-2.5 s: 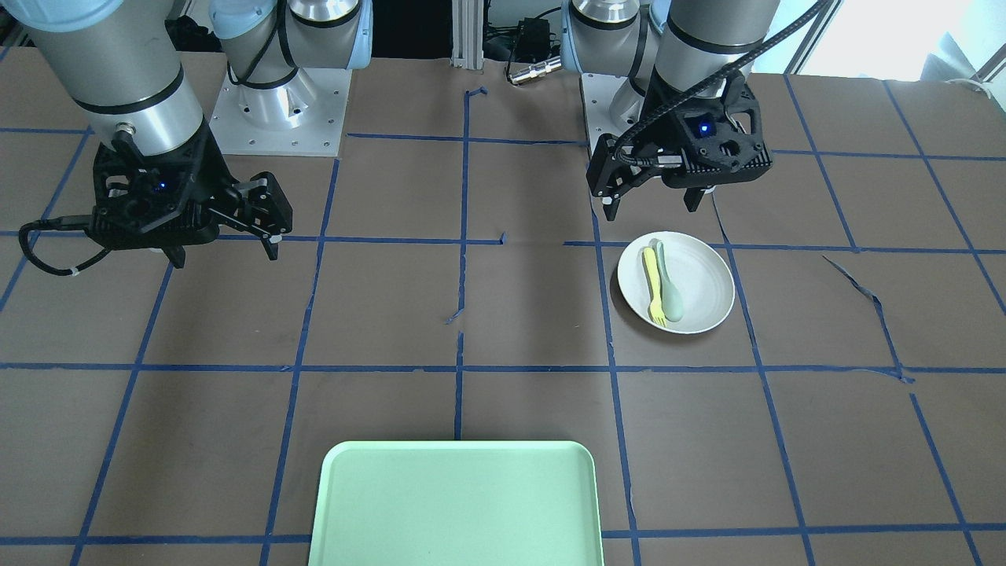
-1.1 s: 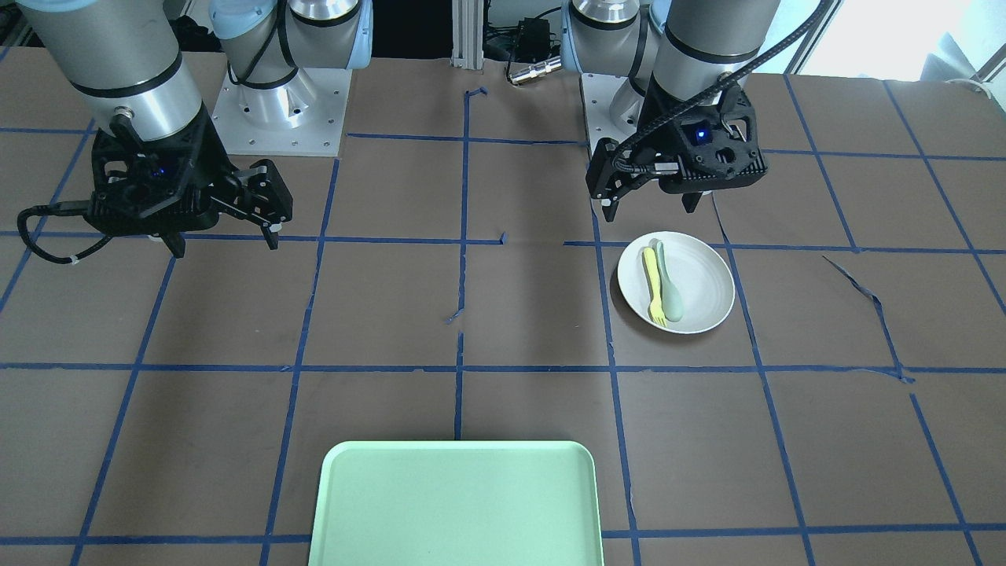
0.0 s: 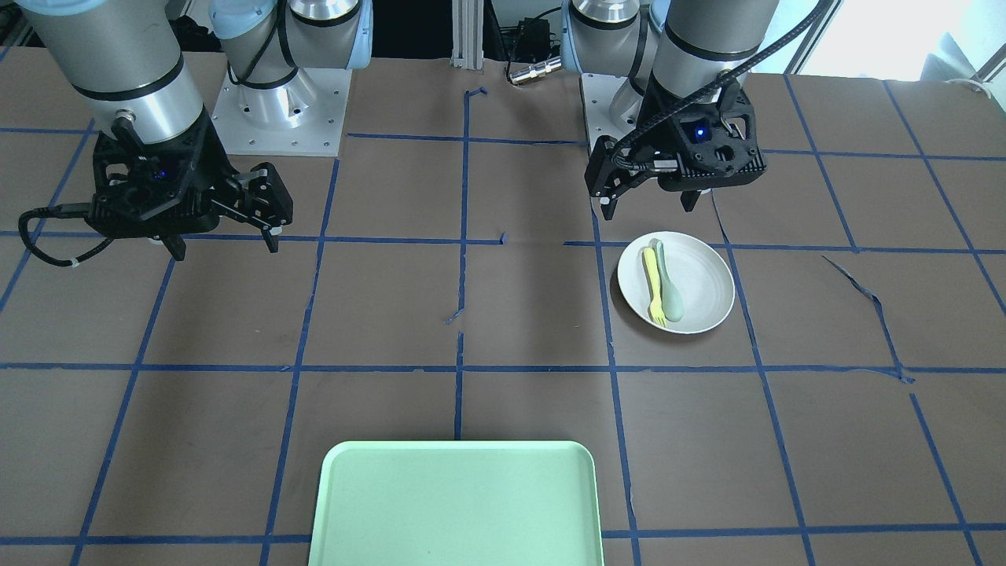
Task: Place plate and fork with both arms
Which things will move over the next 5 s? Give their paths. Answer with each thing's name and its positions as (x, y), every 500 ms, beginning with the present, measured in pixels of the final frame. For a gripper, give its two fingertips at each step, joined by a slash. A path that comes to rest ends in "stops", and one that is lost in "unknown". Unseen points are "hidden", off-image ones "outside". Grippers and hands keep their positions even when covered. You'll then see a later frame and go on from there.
white round plate: (676, 283) (676, 283) (676, 283) (676, 283) (676, 283) (676, 283) (675, 285) (671, 291) (648, 323) (618, 354) (584, 413)
yellow plastic fork: (654, 286) (654, 286) (654, 286) (654, 286) (654, 286) (654, 286) (654, 289) (651, 296) (626, 330) (593, 357) (558, 412)
pale green spoon: (668, 281) (668, 281) (668, 281) (668, 281) (668, 281) (668, 282) (668, 283) (665, 289) (640, 322) (611, 349) (578, 405)
robot's left gripper: (681, 207)/(609, 214) (686, 214)/(614, 221) (723, 254)/(659, 262) (750, 278)/(697, 282) (739, 278)/(702, 282) (734, 279)/(706, 282) (728, 279)/(715, 281) (723, 285)/(721, 285) (703, 313)/(701, 313) (680, 348)/(678, 348) (654, 413)/(652, 413)

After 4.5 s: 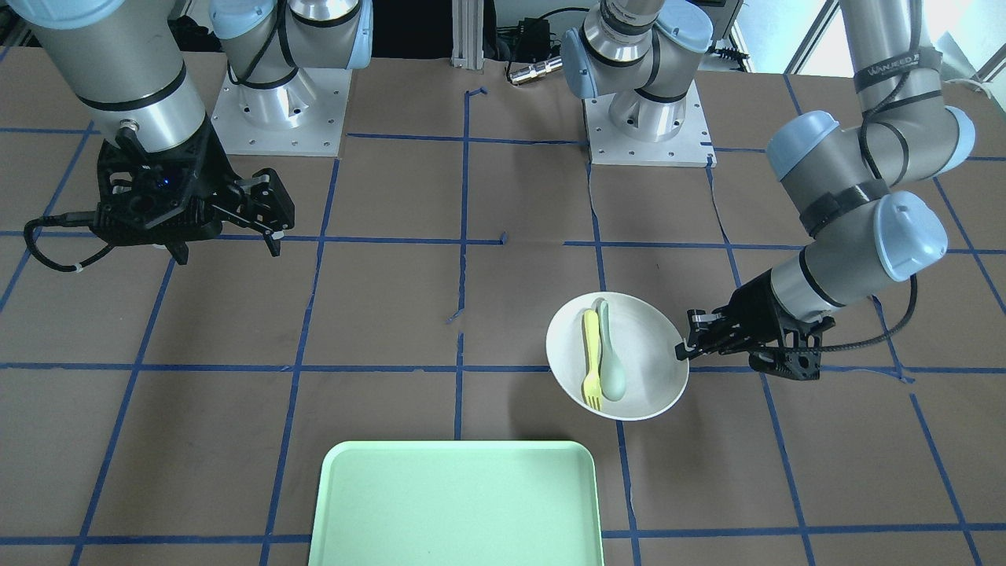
white round plate: (616, 355) (582, 416) (537, 485) (494, 541) (476, 548) (459, 555) stops
yellow plastic fork: (591, 358) (556, 416) (511, 482) (471, 537) (455, 546) (440, 555) stops
pale green spoon: (610, 351) (576, 408) (532, 474) (491, 529) (473, 538) (456, 547) stops
robot's left gripper: (679, 352)/(677, 351) (652, 418)/(649, 417) (612, 494)/(610, 494) (558, 544)/(555, 544) (533, 557)/(528, 557) (566, 551)/(520, 548) (654, 437)/(585, 436) (687, 276)/(614, 280) (688, 214)/(617, 222) stops
robot's right gripper: (274, 249)/(189, 255) (275, 250)/(190, 257) (275, 249)/(190, 256) (276, 248)/(191, 255) (276, 249)/(191, 256) (277, 249)/(192, 256) (277, 249)/(192, 256) (277, 249)/(192, 256) (277, 249)/(192, 256) (276, 248)/(192, 255) (295, 283)/(211, 293)

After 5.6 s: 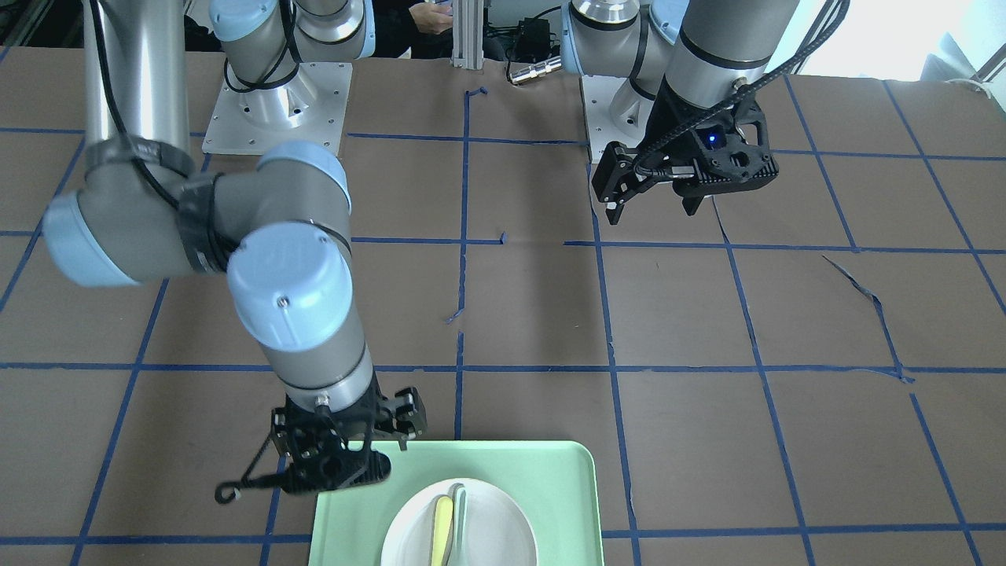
robot's right gripper: (413, 472)/(337, 484) (450, 530)/(387, 540) (459, 532)/(409, 539) (453, 532)/(417, 538) (450, 531)/(421, 536) (445, 529)/(425, 532) (437, 530)/(427, 531) (419, 533)/(407, 535) (427, 533)/(416, 535) (438, 533)/(416, 536) (448, 530)/(410, 536)

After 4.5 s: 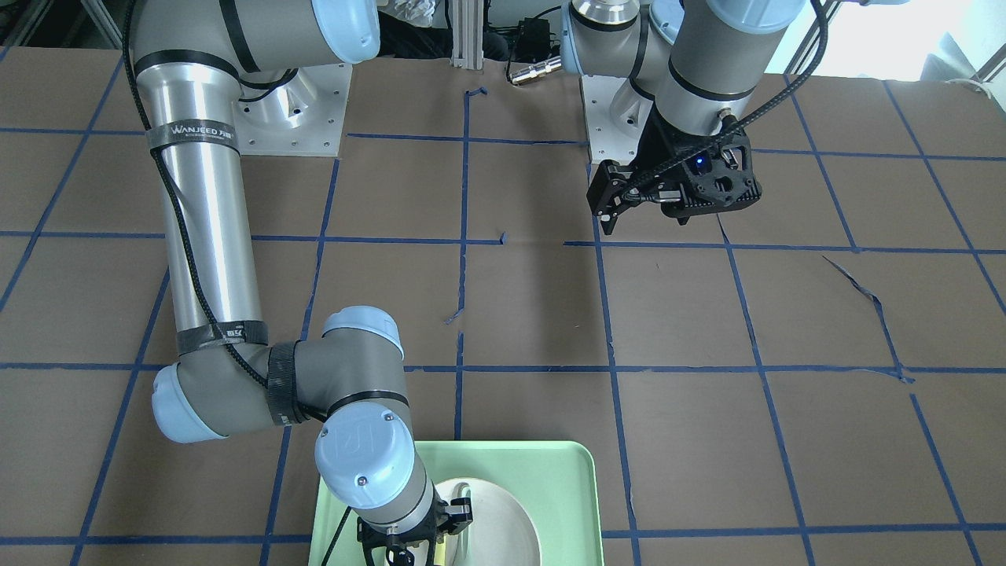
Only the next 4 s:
yellow plastic fork: (440, 555) (440, 555) (439, 554) (435, 552) (395, 554) (371, 551) (366, 544) stops
robot's right gripper: (440, 533)/(415, 537) (448, 529)/(410, 536) (444, 529)/(418, 533) (433, 532)/(426, 534) (396, 542)/(388, 542) (373, 524)/(366, 523) (368, 509)/(352, 510) (364, 481)/(299, 485) (299, 344)/(217, 346)

